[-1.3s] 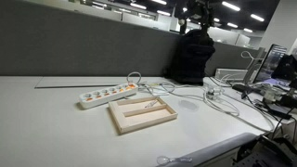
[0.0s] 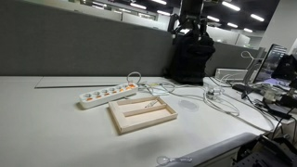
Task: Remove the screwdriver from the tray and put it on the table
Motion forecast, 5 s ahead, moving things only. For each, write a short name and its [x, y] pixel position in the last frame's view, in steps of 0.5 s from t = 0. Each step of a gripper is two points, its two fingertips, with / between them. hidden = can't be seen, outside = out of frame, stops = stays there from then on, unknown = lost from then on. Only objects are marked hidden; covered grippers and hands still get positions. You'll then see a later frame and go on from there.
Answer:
screwdriver with red end: [151, 104] [151, 104] [151, 104] [151, 104] [151, 104] [151, 104] [151, 104] [150, 103] [151, 97] [166, 92] [179, 89]
wooden divided tray: [142, 114] [142, 114] [142, 114] [142, 114] [142, 114] [142, 114] [142, 114] [146, 117] [151, 118] stops
gripper: [193, 46]/[175, 45] [180, 69]/[162, 70] [172, 83]/[155, 84] [172, 83]/[155, 84] [169, 92]/[153, 92] [163, 98]/[148, 98] [158, 101]/[146, 100] [152, 102]/[148, 102] [153, 97]/[149, 97] [167, 89]/[162, 88] [184, 90]/[180, 89]

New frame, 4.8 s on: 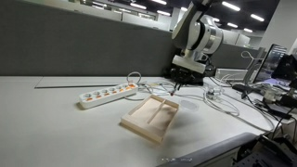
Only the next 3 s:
screwdriver with red end: [175, 89] [184, 90] [193, 93] [192, 95] [190, 97] [186, 100] [186, 101]
gripper: [179, 90]/[175, 88] [184, 91]/[180, 89] [198, 94]/[193, 92] [199, 97]/[195, 95] [195, 98]/[192, 96] [191, 101]/[187, 99] [191, 102]/[187, 100]

